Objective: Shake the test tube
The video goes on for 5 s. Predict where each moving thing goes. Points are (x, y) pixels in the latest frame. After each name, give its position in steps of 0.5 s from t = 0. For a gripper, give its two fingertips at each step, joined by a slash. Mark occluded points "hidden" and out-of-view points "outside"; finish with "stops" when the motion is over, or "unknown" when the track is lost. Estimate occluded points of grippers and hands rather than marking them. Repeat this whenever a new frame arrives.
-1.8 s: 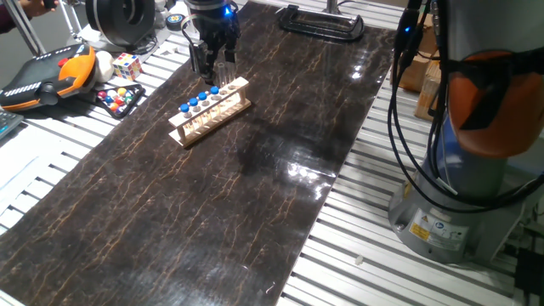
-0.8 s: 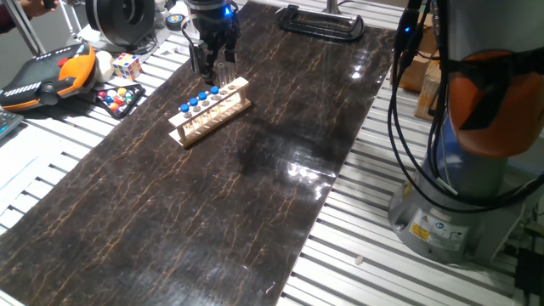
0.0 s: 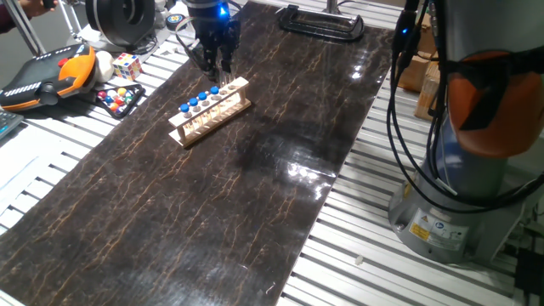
gripper: (216, 79)/(227, 72) (221, 76)/(221, 76) (221, 77)/(221, 77) (220, 77)/(220, 77) (217, 79)/(217, 79) (215, 82)/(215, 82) (216, 78)/(216, 78) (212, 83)/(212, 83) stops

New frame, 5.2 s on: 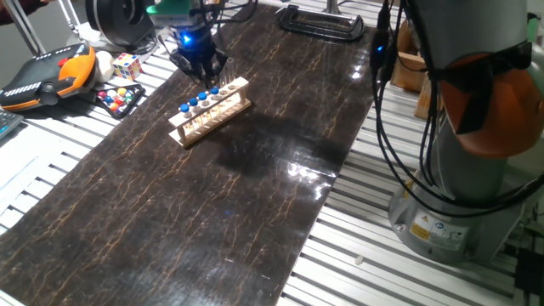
test tube with blue cap: (206, 108) (206, 108) (206, 108) (206, 108) (206, 108) (206, 108) (206, 108) (206, 108) (206, 106) (206, 102) (202, 97)
gripper: (208, 85)/(208, 85) (204, 87)/(209, 87) (196, 85)/(212, 89) (199, 85)/(214, 91) (199, 88)/(212, 95) (199, 91)/(211, 98) (199, 93)/(211, 100) (199, 96)/(209, 101) (201, 95)/(207, 98) (201, 89)/(207, 92) (196, 83)/(202, 86)

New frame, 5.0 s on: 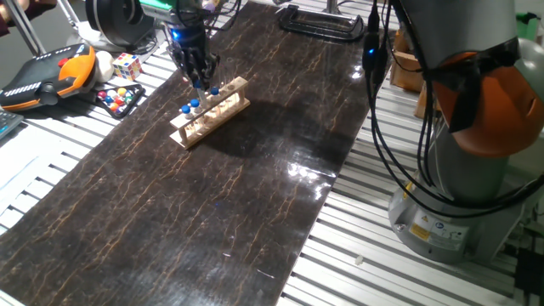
test tube with blue cap: (202, 97) (201, 89) (199, 86) (192, 90) (189, 99) (195, 89) (199, 84) (194, 87) (192, 88) (194, 86) (198, 83)
gripper: (197, 85)/(203, 87) (195, 77)/(202, 79) (196, 74)/(203, 75) (186, 79)/(194, 80) (181, 91)/(190, 90) (188, 79)/(196, 78) (192, 74)/(200, 71) (187, 79)/(195, 76) (185, 80)/(194, 79) (188, 77)/(196, 75) (191, 75)/(198, 71)

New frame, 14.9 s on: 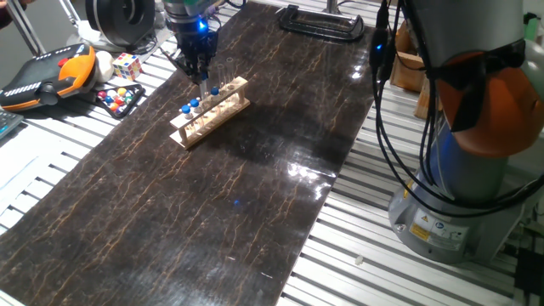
test tube with blue cap: (204, 91) (205, 94) (207, 97) (207, 99) (208, 102) (209, 107) stops
gripper: (198, 81)/(203, 77) (199, 83)/(204, 79) (200, 87)/(205, 83) (201, 90)/(206, 86) (201, 91)/(207, 87) (200, 93)/(208, 87) (200, 91)/(206, 86) (199, 84)/(202, 82) (200, 77)/(200, 77) (201, 74)/(201, 74) (204, 72)/(204, 72)

